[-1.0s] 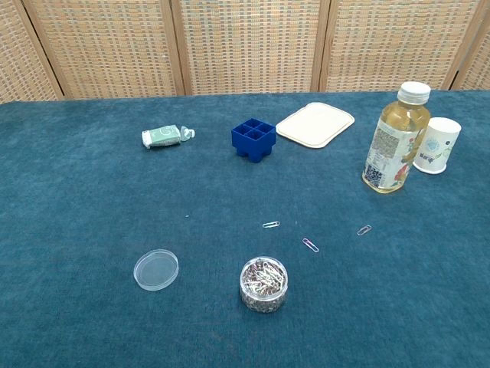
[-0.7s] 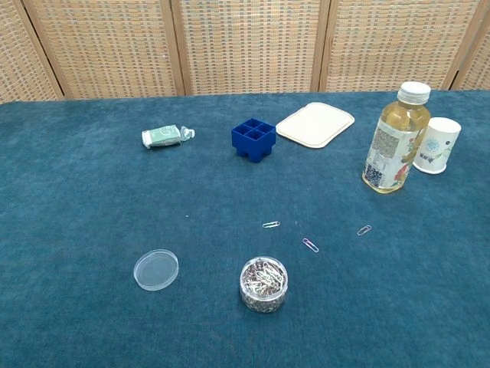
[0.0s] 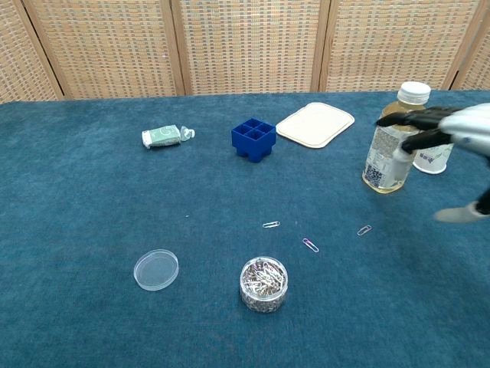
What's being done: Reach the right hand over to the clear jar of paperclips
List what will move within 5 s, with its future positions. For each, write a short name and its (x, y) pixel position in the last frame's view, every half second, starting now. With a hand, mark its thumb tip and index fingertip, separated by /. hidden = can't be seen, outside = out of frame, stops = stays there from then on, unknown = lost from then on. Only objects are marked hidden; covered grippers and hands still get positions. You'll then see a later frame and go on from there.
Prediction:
pale pink paperclip: (364, 230) (364, 230) (364, 230) (364, 230) (366, 231) (366, 234) (343, 233) (303, 244) (264, 258) (260, 261) (262, 273)
five-fingered robot hand: (436, 216)/(397, 179) (356, 208)/(341, 195) (359, 226)/(345, 215) (368, 233)/(356, 223) (369, 236)/(360, 228) (364, 238)/(366, 233) (340, 237)/(344, 231) (299, 250)/(303, 243) (262, 263)/(265, 257) (256, 265)/(260, 260) (271, 270)/(257, 259)

